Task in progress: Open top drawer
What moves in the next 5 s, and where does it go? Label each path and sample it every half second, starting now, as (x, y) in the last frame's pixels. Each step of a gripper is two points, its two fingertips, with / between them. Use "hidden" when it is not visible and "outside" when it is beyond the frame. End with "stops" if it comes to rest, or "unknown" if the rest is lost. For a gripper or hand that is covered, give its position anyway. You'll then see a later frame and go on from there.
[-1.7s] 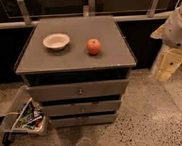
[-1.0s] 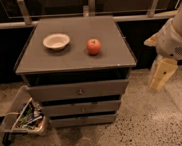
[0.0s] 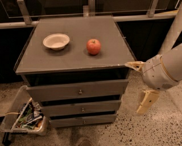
robot gripper: (125, 64)/(137, 115) (120, 65)/(131, 113) (115, 66)/(125, 112) (111, 68)/(117, 108) (109, 69)/(113, 107) (110, 72)/(113, 109) (110, 73)/(112, 109) (110, 74)/(111, 108) (108, 74)/(109, 106) (107, 74)/(108, 105) (107, 75)/(106, 101)

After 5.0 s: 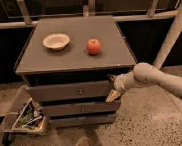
gray top drawer: (78, 86) (77, 87) (77, 88) (77, 88) (77, 88) (77, 89) (77, 89) (77, 90) (77, 91) (77, 92) (77, 94)
robot gripper: (107, 75)/(106, 101) (106, 79)/(105, 93) (106, 81)/(106, 91) (106, 81)/(106, 91) (105, 81)/(105, 93) (105, 81)/(105, 96) (105, 80)/(105, 99) (105, 82)/(105, 98) (105, 85)/(105, 96) (106, 88)/(106, 97) (107, 90)/(107, 100)

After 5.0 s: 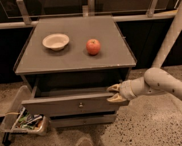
gray top drawer: (77, 94) (77, 94) (77, 94) (77, 94) (77, 96) (76, 97) (76, 99) (76, 99) (76, 99) (76, 99) (76, 101)
robot gripper: (107, 90)/(107, 100) (107, 90)/(107, 100) (107, 89)/(108, 107) (108, 88)/(108, 111) (108, 91)/(109, 111) (108, 95)/(109, 111) (108, 100)/(109, 111) (108, 100)/(110, 112) (107, 97)/(109, 115) (109, 99)/(115, 129) (111, 104)/(116, 131)

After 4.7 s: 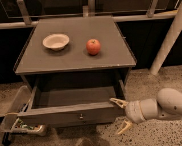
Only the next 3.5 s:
gray top drawer: (76, 99) (76, 101) (76, 104) (76, 106) (76, 107) stops
robot gripper: (110, 99)/(117, 134) (111, 106)/(116, 130) (113, 112)/(116, 126) (114, 117)/(116, 124) (114, 119)/(116, 126) (114, 121)/(116, 128) (114, 120)/(118, 134) (114, 118)/(120, 141)

